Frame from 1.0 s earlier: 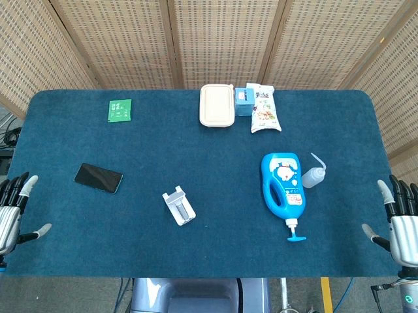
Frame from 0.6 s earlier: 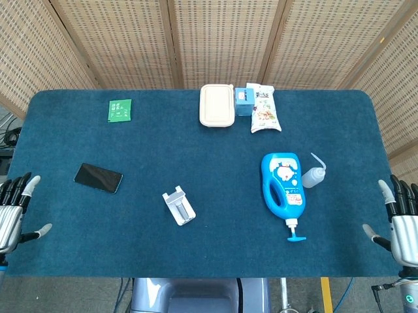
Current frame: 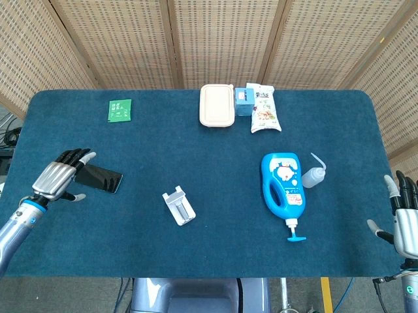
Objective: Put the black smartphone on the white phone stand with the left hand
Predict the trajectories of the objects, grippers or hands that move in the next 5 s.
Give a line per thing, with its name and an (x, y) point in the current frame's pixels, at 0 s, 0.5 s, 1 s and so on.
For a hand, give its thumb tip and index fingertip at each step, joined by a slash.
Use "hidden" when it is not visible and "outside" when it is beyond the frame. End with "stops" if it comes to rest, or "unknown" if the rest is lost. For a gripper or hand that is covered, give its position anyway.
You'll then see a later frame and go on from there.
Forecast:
black smartphone: (99, 178) (99, 178) (99, 178) (98, 178) (99, 178) (110, 176) (138, 181) (163, 185) (173, 196) (182, 196) (182, 196)
left robot hand: (84, 196)/(95, 154) (103, 192)/(118, 160) (107, 194)/(123, 164) (107, 194)/(120, 169) (109, 193)/(119, 169) (120, 192)/(131, 167) (145, 198)/(159, 171) (163, 202)/(181, 175) (168, 210)/(189, 186) (178, 209)/(197, 186) (177, 208)/(195, 184)
right robot hand: (368, 221)/(386, 176) (369, 218)/(386, 174) (370, 218)/(387, 174) (368, 219)/(385, 175) (368, 220)/(384, 175) (368, 220)/(385, 175) (371, 219)/(388, 174) (377, 217)/(396, 173) (379, 215)/(400, 172) (382, 214)/(403, 171) (383, 214)/(404, 171)

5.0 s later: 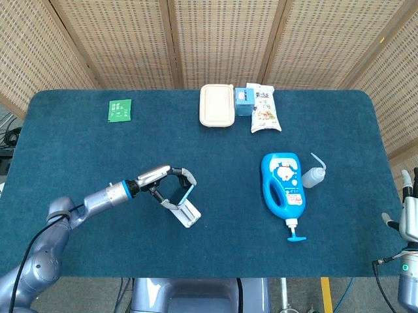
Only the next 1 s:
left robot hand: (177, 208)/(195, 184) (174, 209)/(192, 185) (172, 200)/(190, 151)

